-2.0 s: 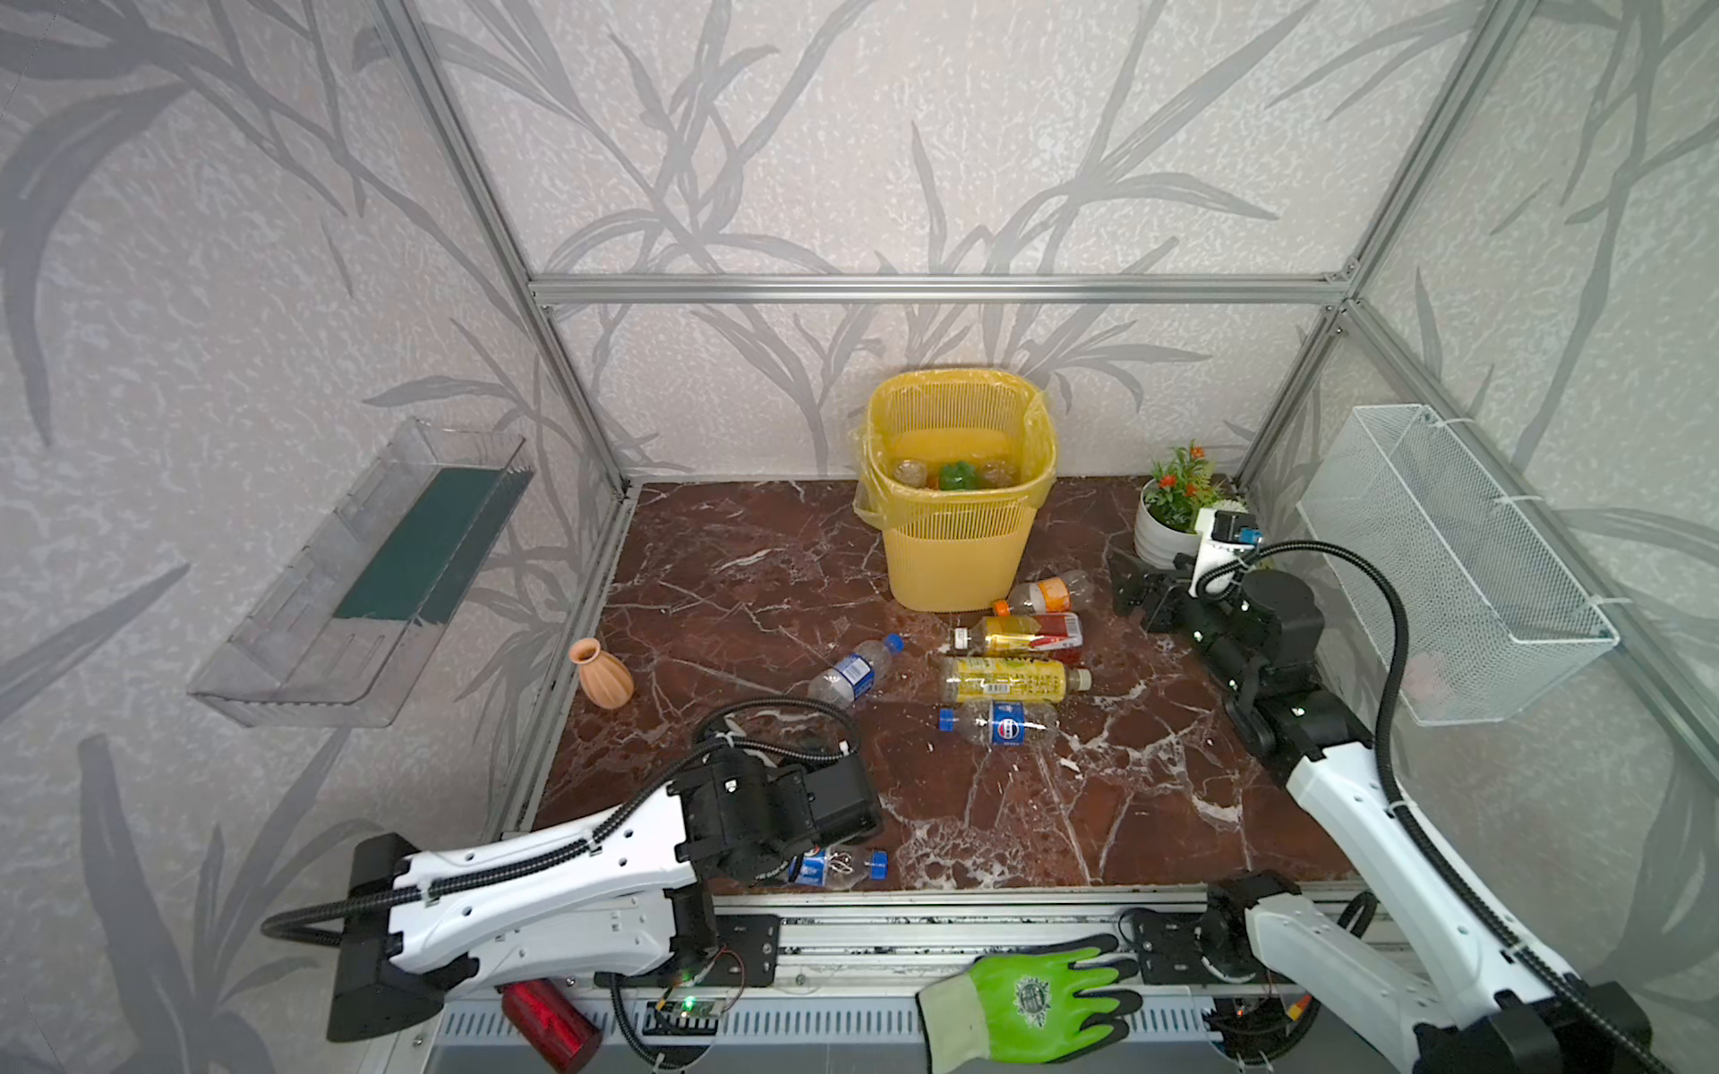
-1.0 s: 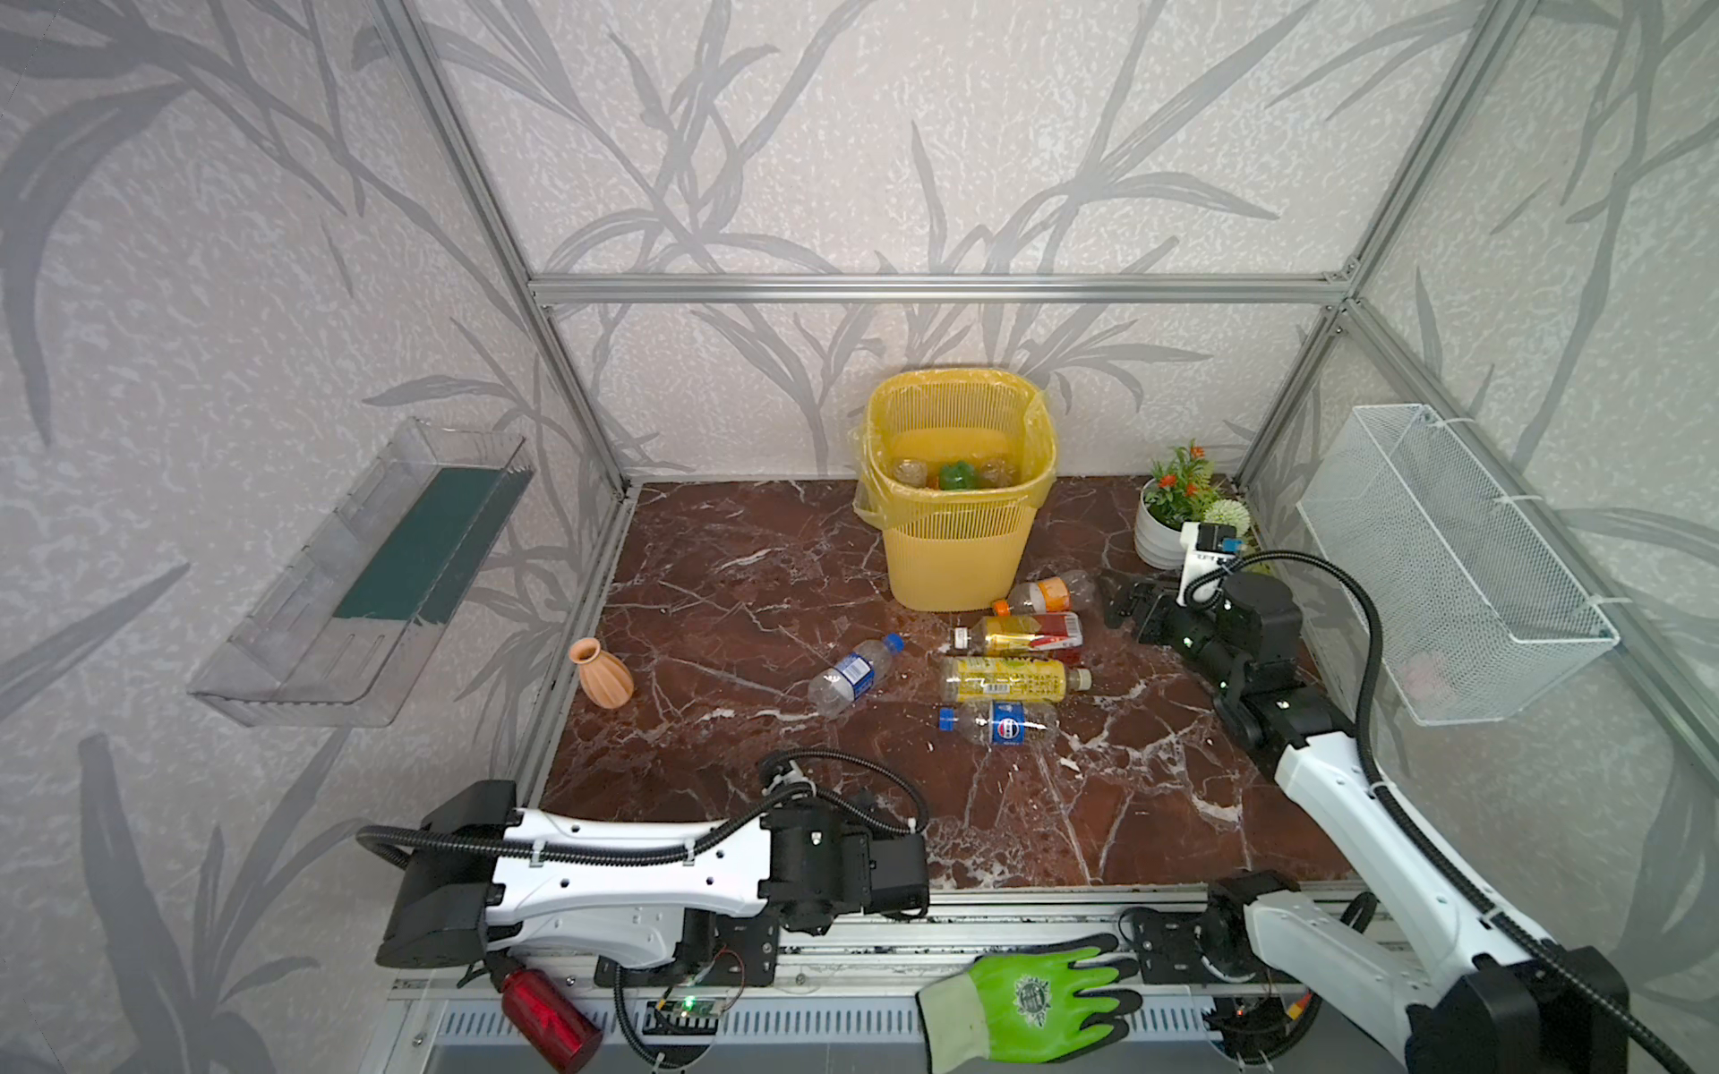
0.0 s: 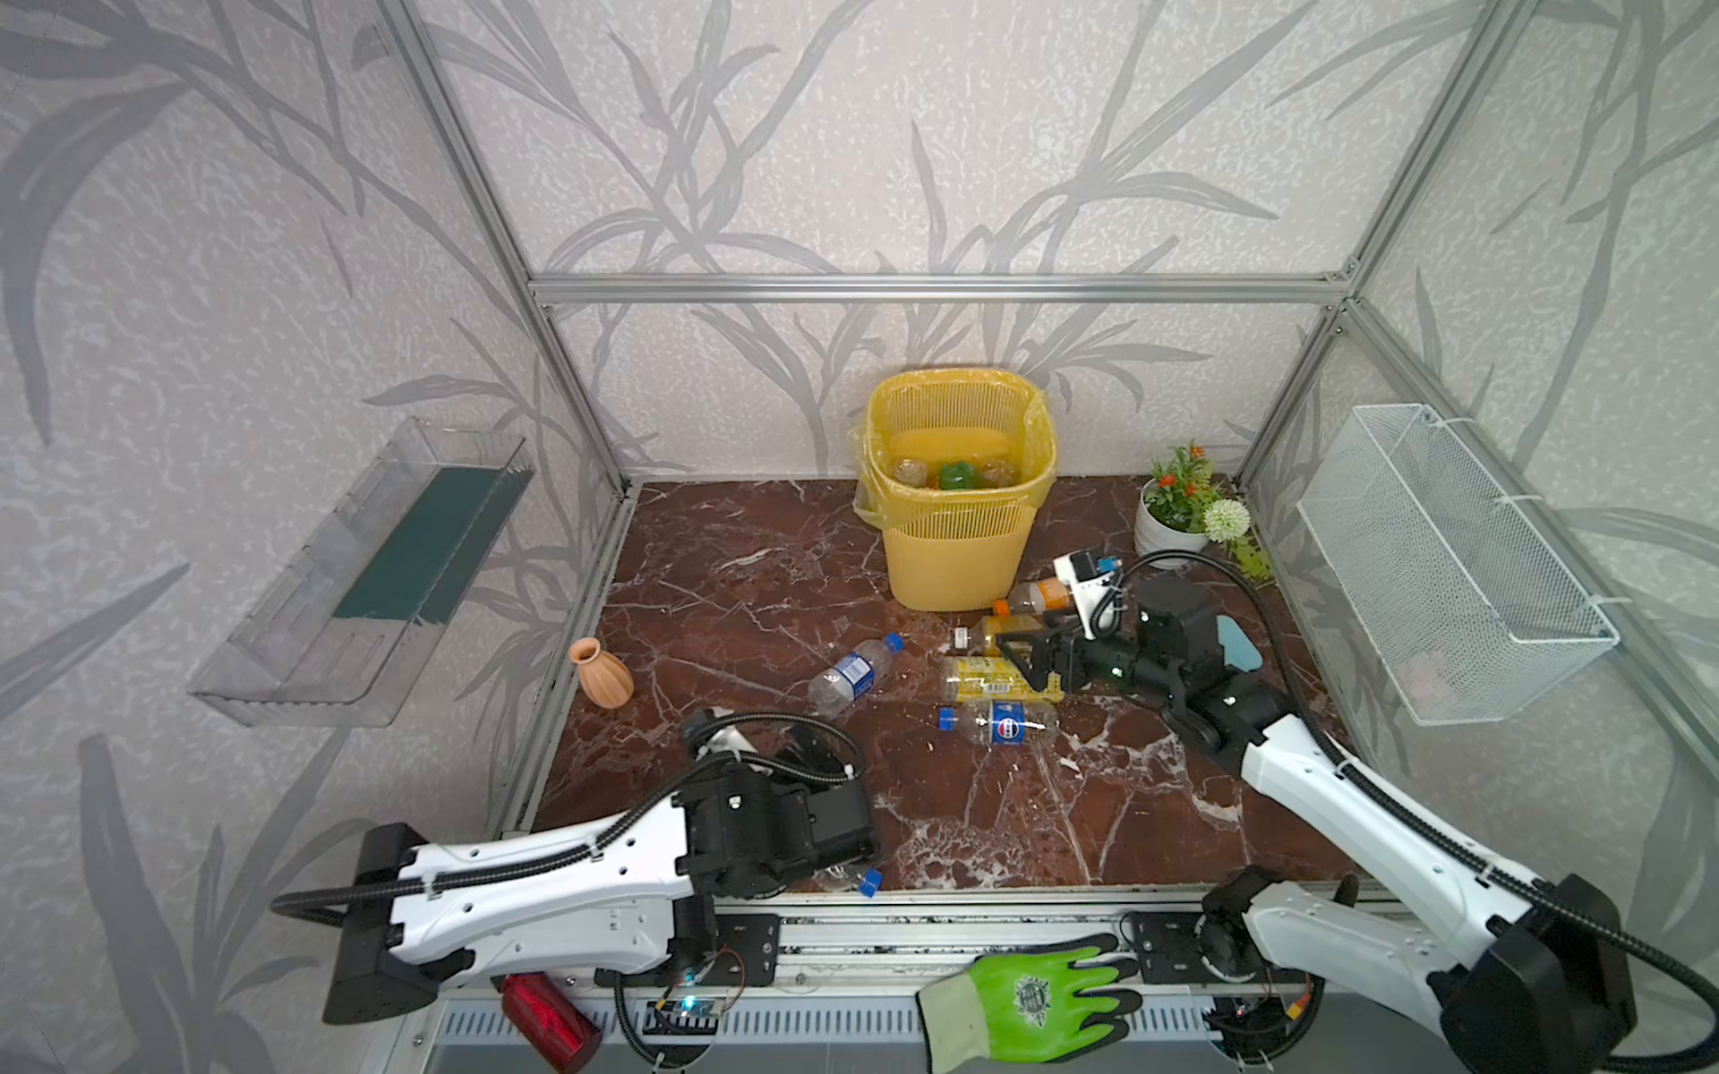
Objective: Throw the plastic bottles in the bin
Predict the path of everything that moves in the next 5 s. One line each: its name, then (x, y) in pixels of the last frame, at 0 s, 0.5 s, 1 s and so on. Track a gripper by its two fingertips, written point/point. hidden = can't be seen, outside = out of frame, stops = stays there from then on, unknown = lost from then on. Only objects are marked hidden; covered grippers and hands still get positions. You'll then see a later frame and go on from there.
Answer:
clear bottle with bright blue label: (819, 857) (817, 851) (817, 853) (836, 816) (963, 597) (1023, 409) hidden hidden hidden hidden hidden
robot's left gripper: (747, 786)/(808, 730) (648, 739)/(705, 676) (627, 706)/(688, 648) (626, 674)/(695, 628) (651, 637)/(719, 603) (736, 621)/(811, 613) (747, 611)/(823, 607) (792, 616)/(868, 634) (963, 655)/(1006, 711) (1013, 699)/(1032, 754) (1008, 728)/(1021, 780)
robot's right gripper: (997, 640)/(1041, 618) (866, 817)/(906, 764) (793, 879)/(833, 812) (800, 848)/(822, 810) (914, 608)/(953, 574) (1020, 417)/(1072, 392) (947, 407)/(1014, 381) (1070, 492)/(1148, 476) (1152, 616)/(1217, 640) (1162, 624)/(1224, 652) (1163, 623)/(1224, 652)

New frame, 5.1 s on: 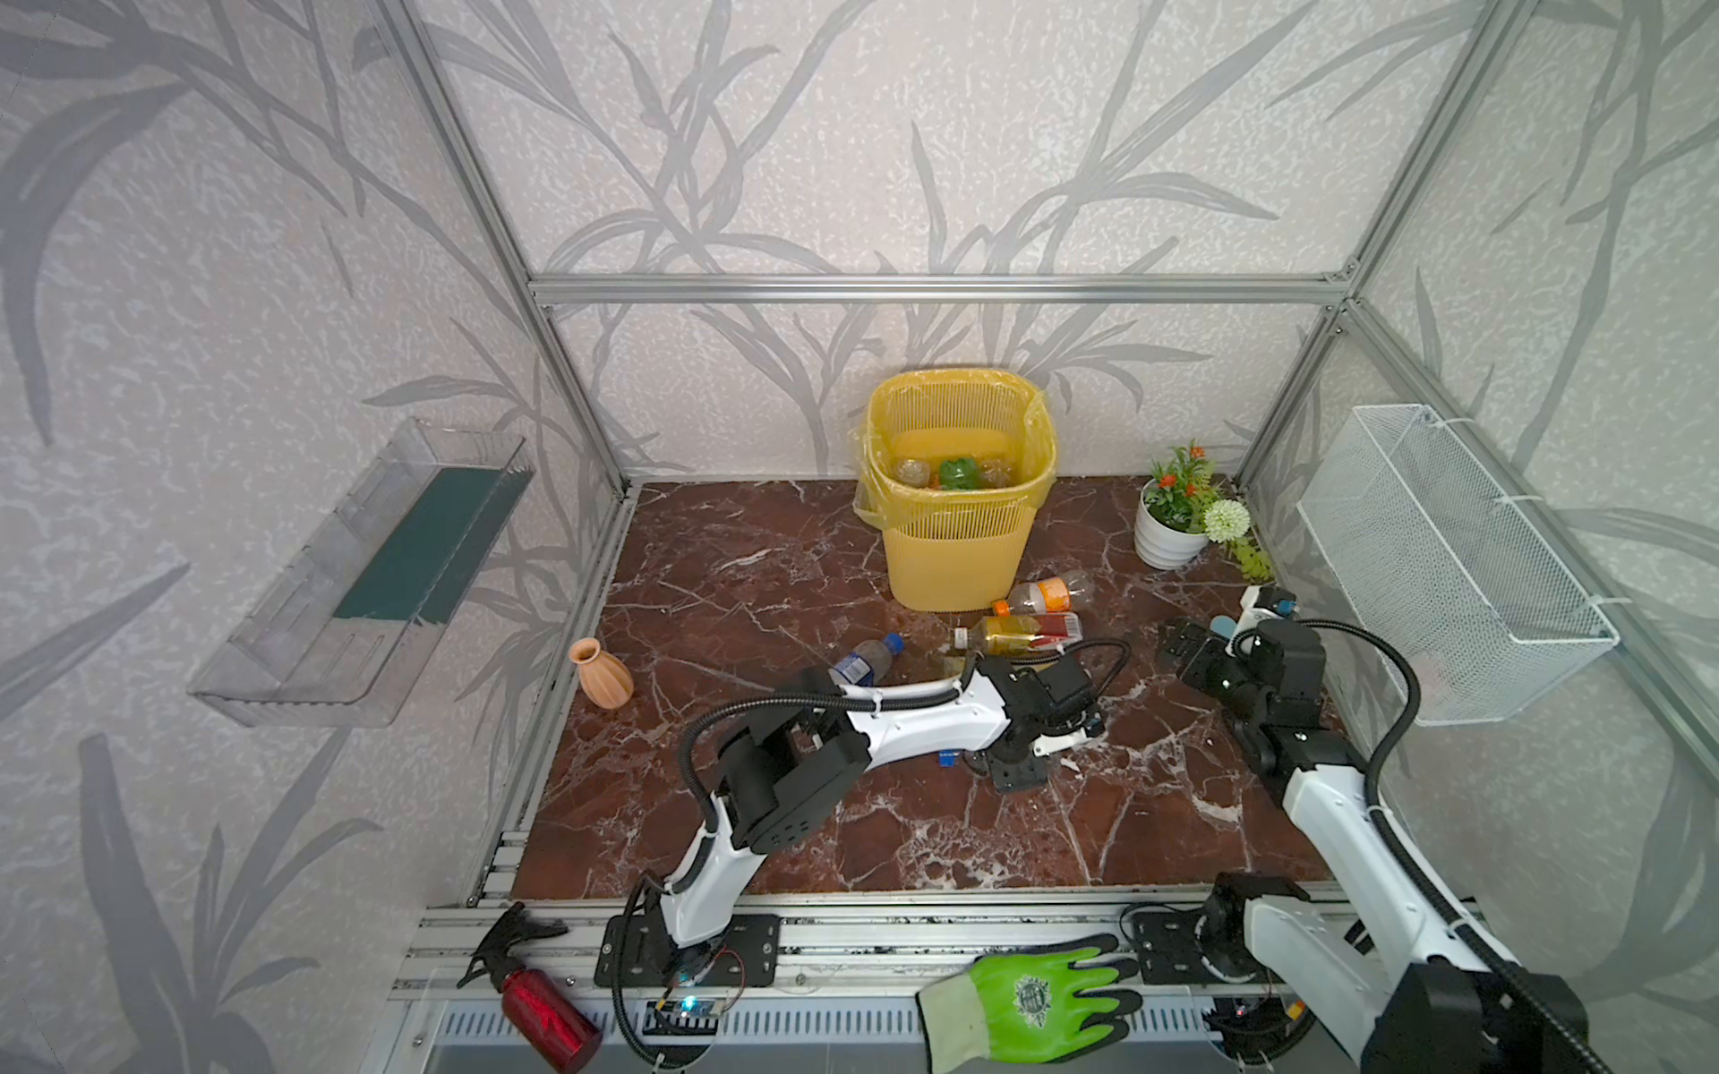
clear bottle with bright blue label: (999, 749) (1007, 754) (973, 542) (937, 480) (921, 471) stops
yellow-label bottle: hidden hidden (1013, 682) (1013, 682) (1013, 682) (1013, 682) (1013, 683) (1013, 684) (1013, 709) (1005, 722) (1000, 604)
robot's left gripper: (1009, 734)/(1021, 782) (1024, 731)/(1035, 765) (928, 496)/(962, 519) (909, 306)/(967, 319) (923, 346)/(1000, 370) (818, 520)/(895, 535) (716, 596)/(797, 585) (701, 618)/(779, 600) stops
robot's right gripper: (1163, 623)/(1223, 652) (1161, 621)/(1217, 652) (1142, 616)/(1190, 642) (1136, 611)/(1179, 635) (1141, 611)/(1186, 634) (1076, 636)/(1122, 648) (993, 662)/(1034, 627) (996, 700)/(1020, 654) (985, 733)/(1002, 685) (974, 735)/(984, 702) (973, 626)/(998, 589)

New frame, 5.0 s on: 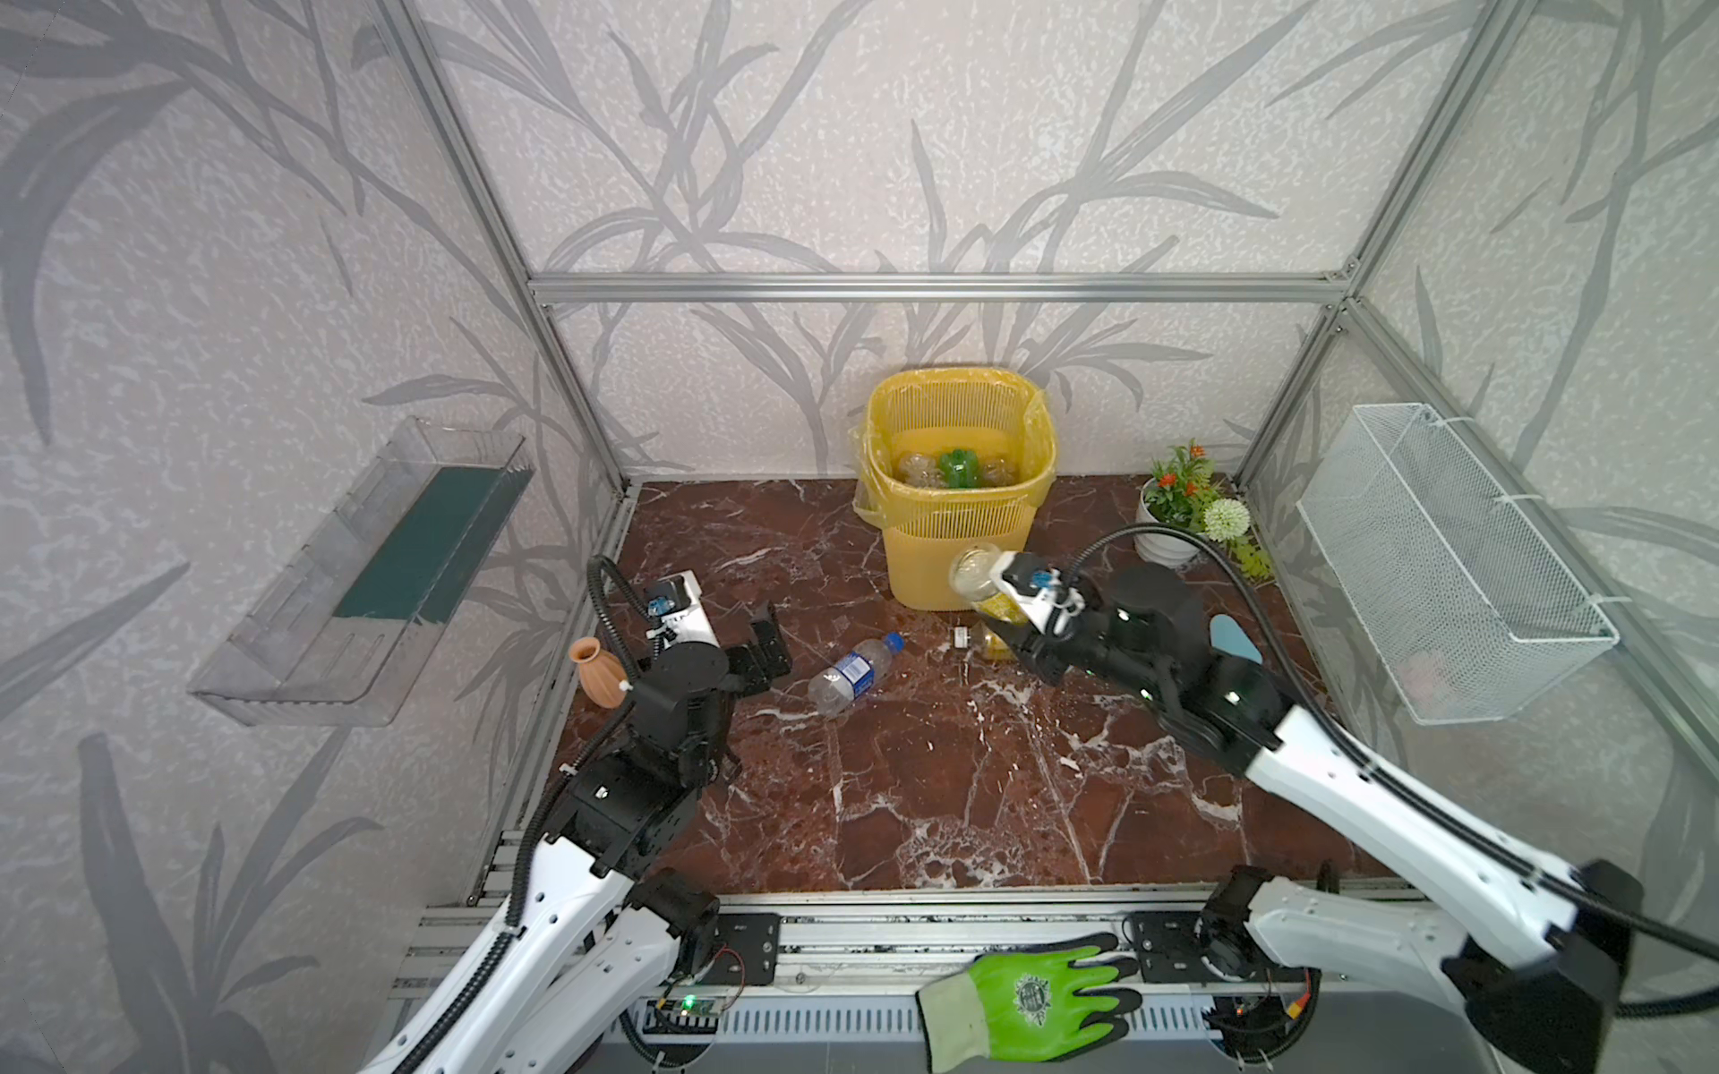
yellow-label bottle: (999, 596) (1094, 501) (1000, 423) (986, 435) stops
robot's left gripper: (692, 625)/(770, 605) (726, 618)/(801, 603) (722, 619)/(797, 603) (715, 622)/(790, 604) (724, 625)/(798, 609) (733, 633)/(806, 618) (729, 640)/(802, 623) stops
robot's right gripper: (981, 618)/(1008, 580) (1141, 483)/(1205, 442) (976, 399)/(1034, 374) (1089, 366)/(1178, 334) (1070, 568)/(1137, 563) (1058, 631)/(1113, 640) (1032, 632)/(1075, 641) (1025, 665)/(1070, 662) (1010, 653)/(1060, 621) (991, 681)/(1029, 639) (979, 680)/(1012, 640)

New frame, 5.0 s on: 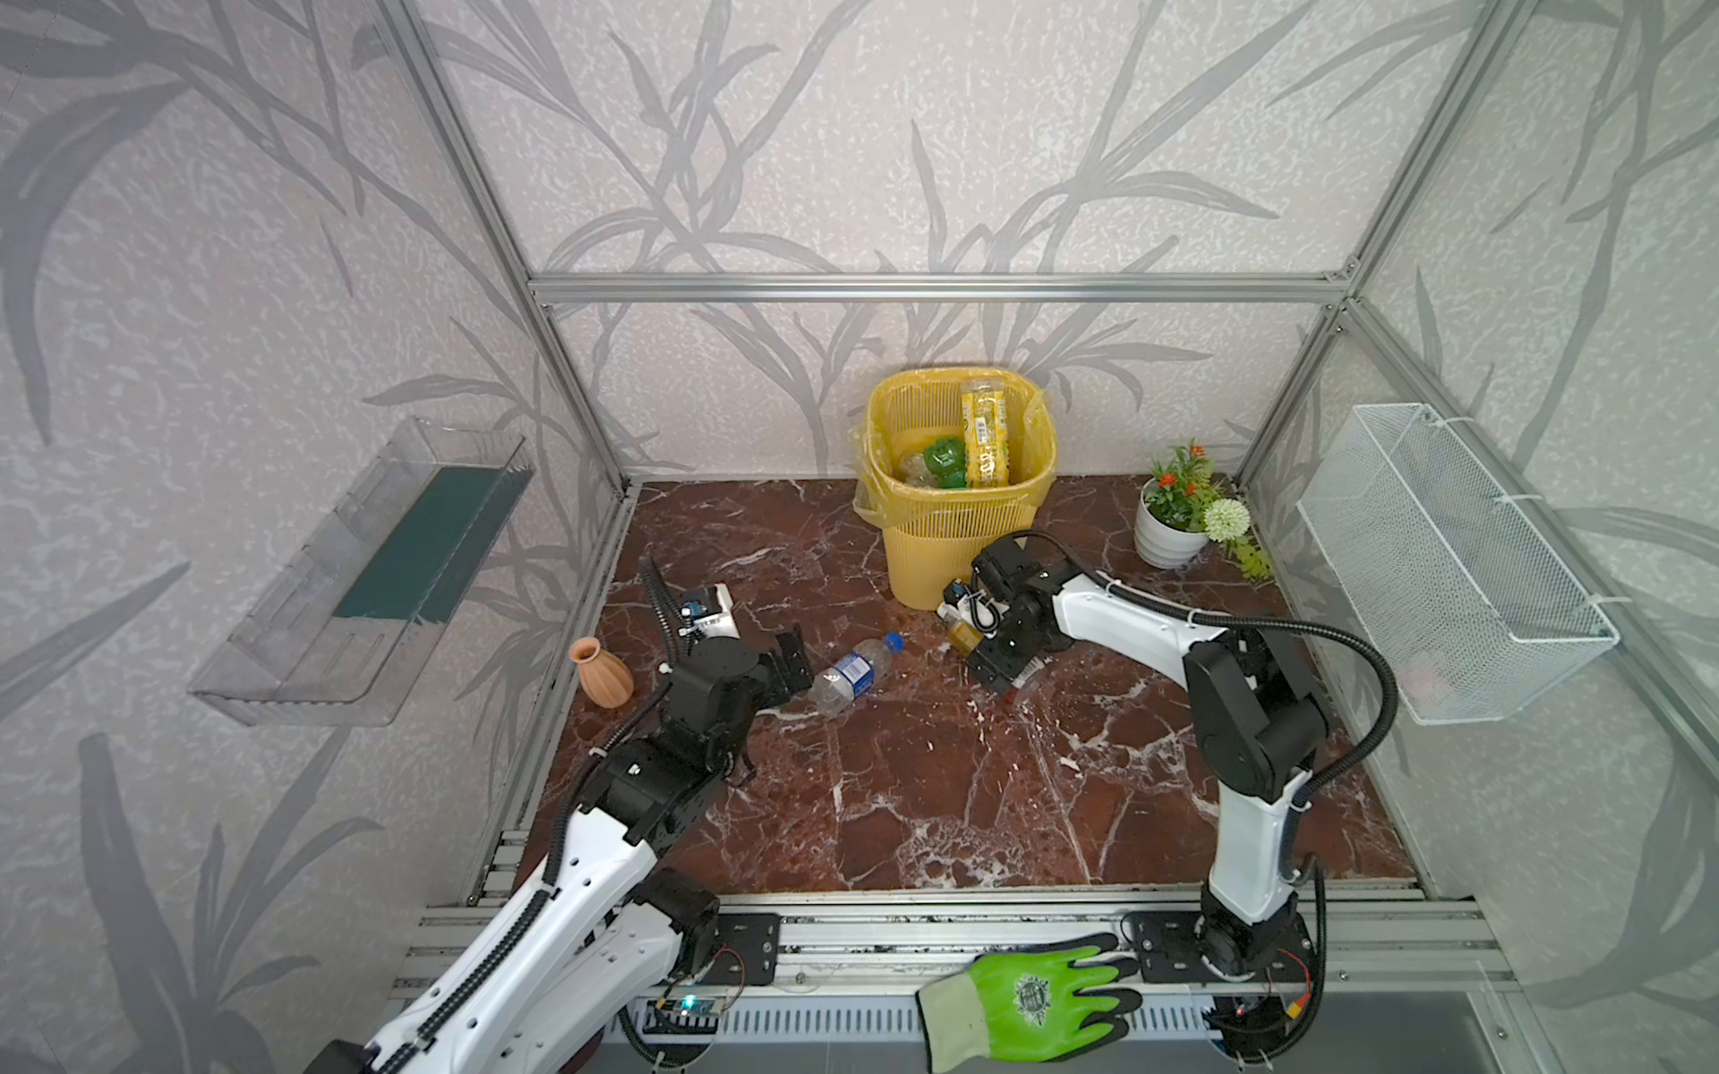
gold and red label bottle: (988, 644) (999, 650) (1065, 604) (1137, 511) (981, 460) (910, 459) stops
orange-capped bottle: hidden hidden hidden (1048, 601) (1048, 601) (1048, 601) (1047, 602) (1045, 604) (1046, 606) (1054, 618) (1068, 635)
robot's right gripper: (980, 681)/(1013, 641) (985, 678)/(1011, 650) (1000, 638)/(1033, 612) (1132, 496)/(1189, 463) (932, 418)/(997, 386) (1070, 386)/(1164, 360) (1089, 563)/(1153, 580) (1063, 585)/(1112, 620) (1050, 581)/(1094, 622) (1045, 594)/(1091, 632) (1051, 614)/(1093, 636)

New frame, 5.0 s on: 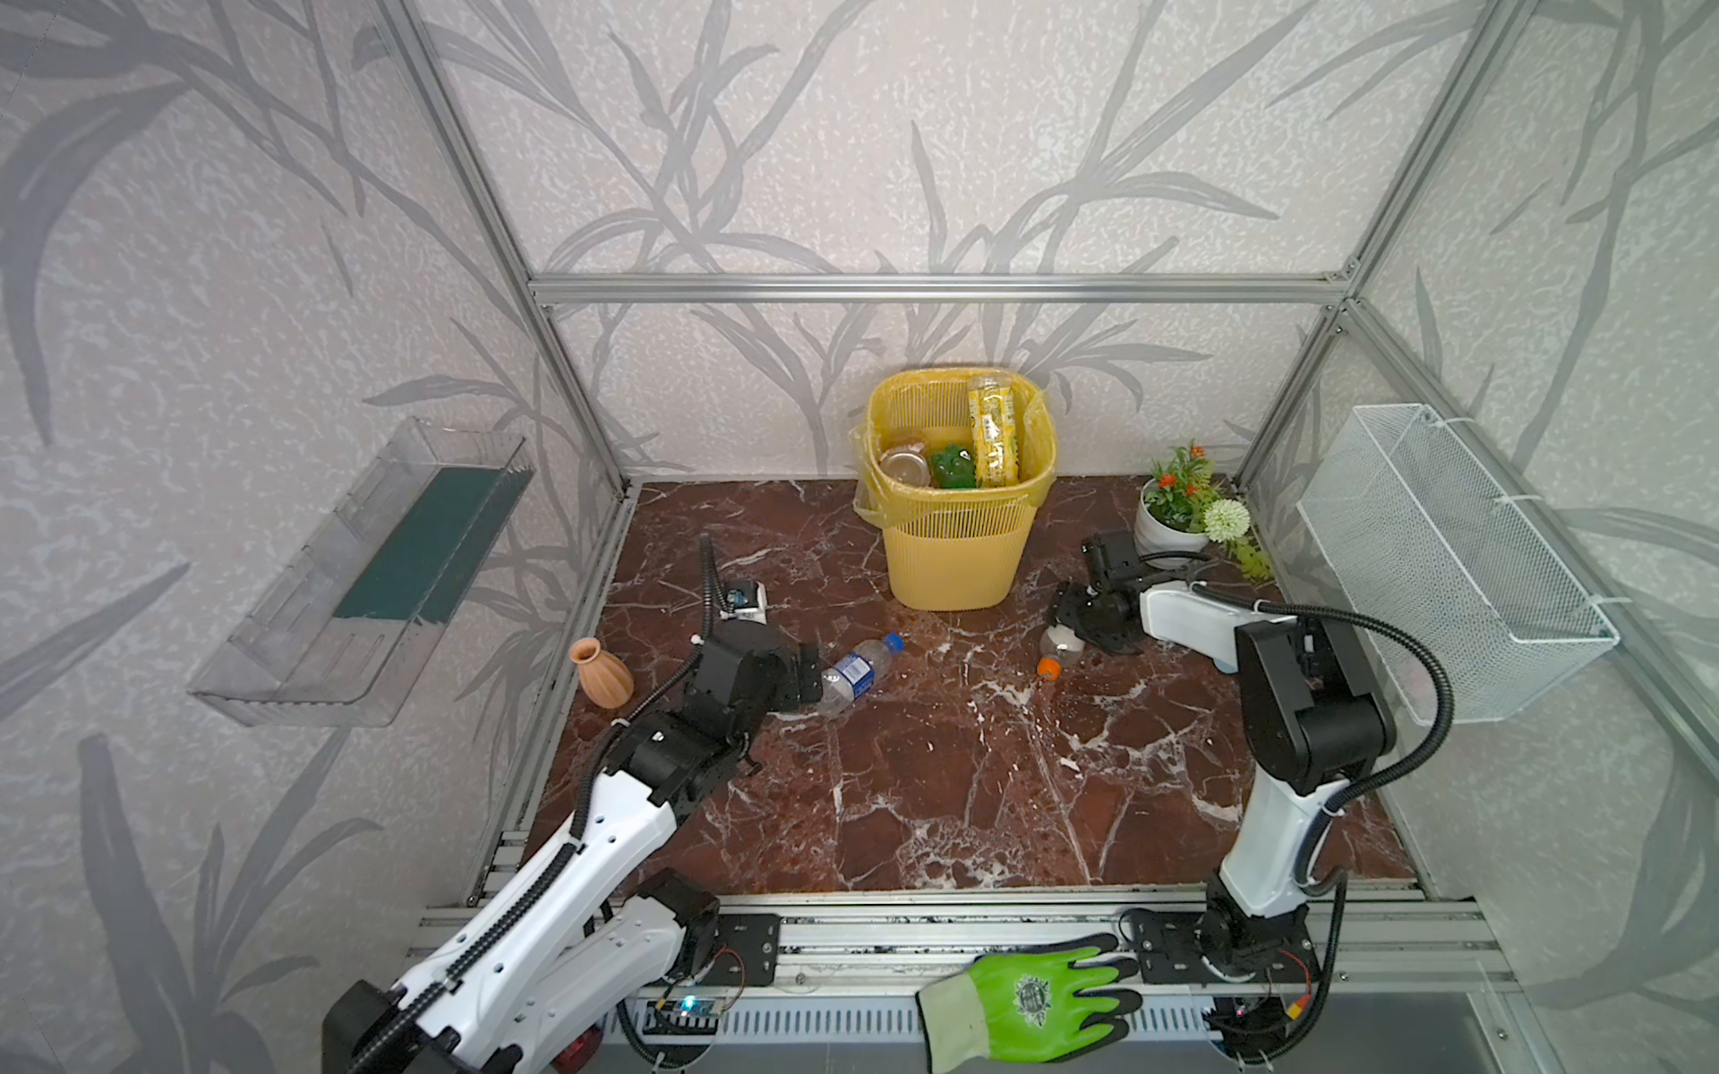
orange-capped bottle: (1066, 634) (1092, 637) (1161, 524) (1118, 380) (968, 452) (954, 464) stops
blue-capped bottle with blue and white label: (854, 674) (854, 674) (854, 674) (854, 674) (854, 674) (854, 674) hidden hidden (830, 593) (755, 410) (955, 455)
robot's left gripper: (737, 649)/(812, 647) (732, 658)/(808, 653) (719, 659)/(794, 646) (723, 663)/(797, 649) (732, 656)/(806, 645) (775, 648)/(846, 659) (825, 656)/(879, 686) (844, 678)/(871, 696) (818, 626)/(849, 633) (748, 417)/(793, 424) (938, 383)/(997, 396)
robot's right gripper: (1051, 613)/(1093, 635) (1063, 622)/(1094, 636) (1116, 516)/(1147, 523) (1160, 349)/(1193, 341) (963, 411)/(1026, 394) (1094, 469)/(1169, 458) (1152, 588)/(1221, 603) (1154, 602)/(1218, 624) stops

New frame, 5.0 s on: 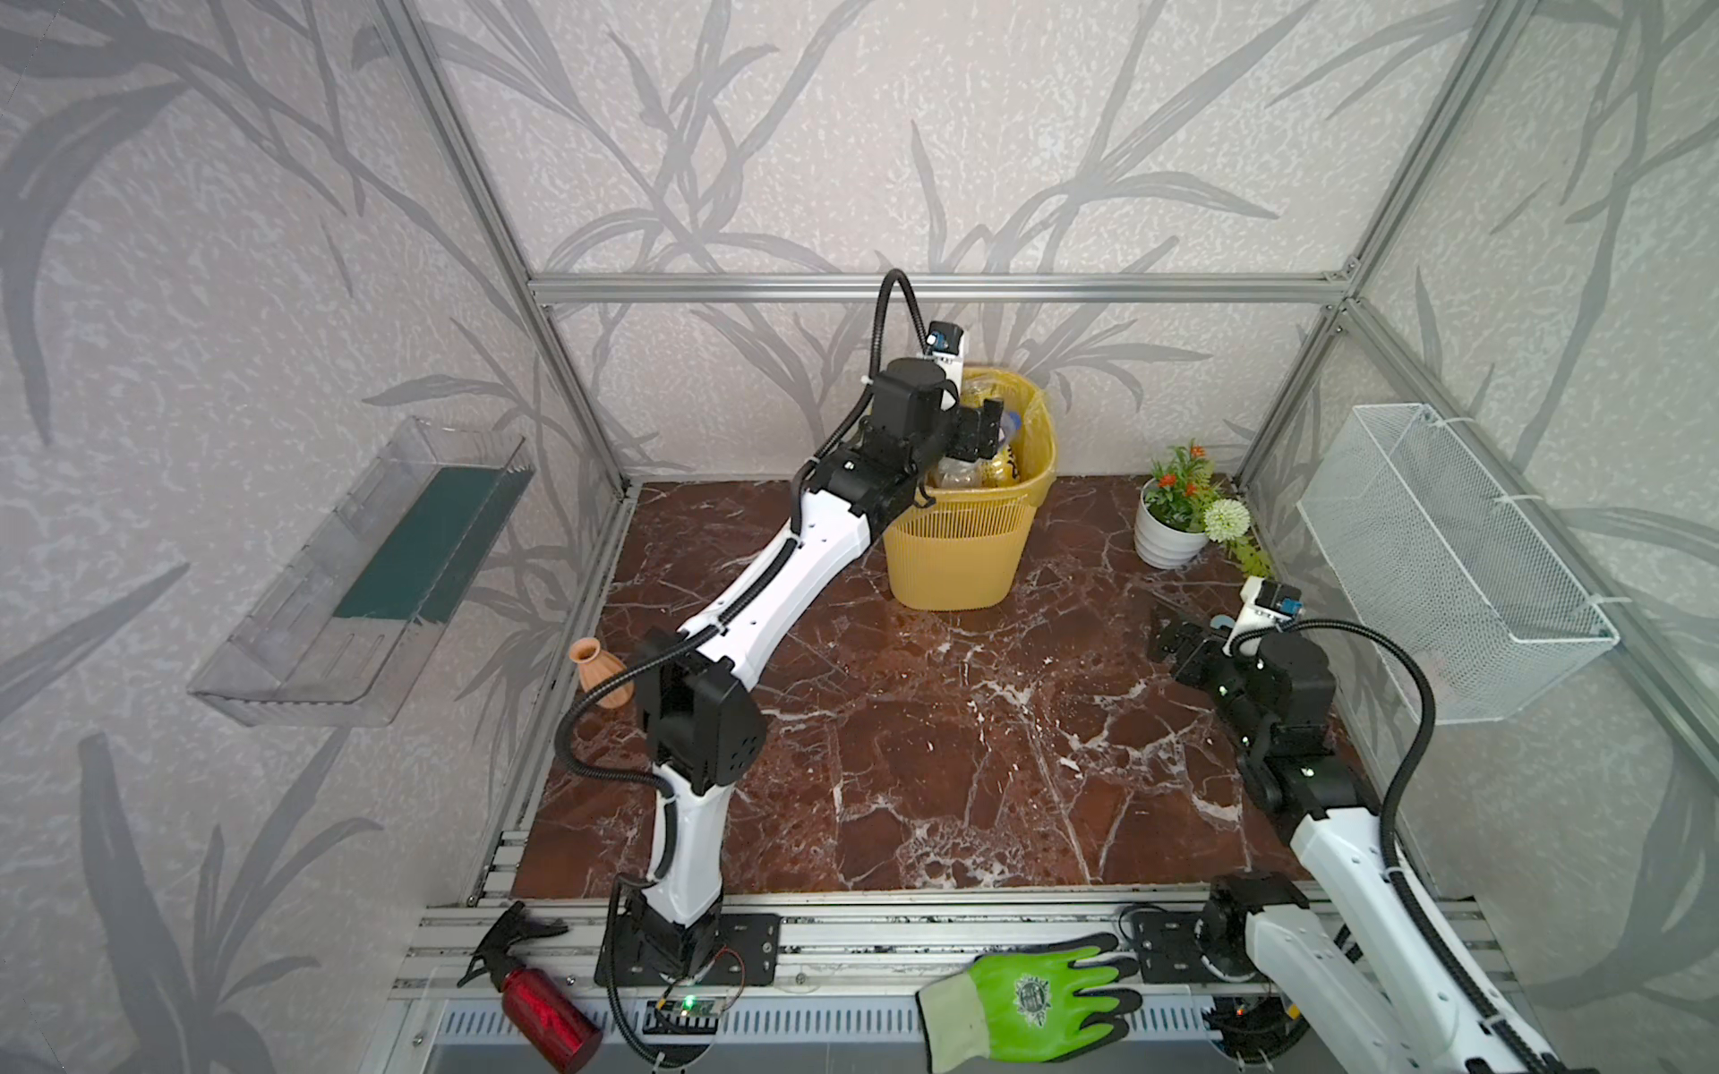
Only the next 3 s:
robot's left gripper: (938, 385)/(1001, 399) (880, 382)/(960, 399) (737, 559)/(815, 562) (642, 648)/(720, 629) (624, 665)/(696, 637) (668, 653)/(734, 641) (672, 631)/(738, 620)
robot's right gripper: (1158, 606)/(1220, 629) (1162, 613)/(1226, 636) (1152, 656)/(1223, 667) (1098, 645)/(1163, 637) (1094, 621)/(1159, 612) stops

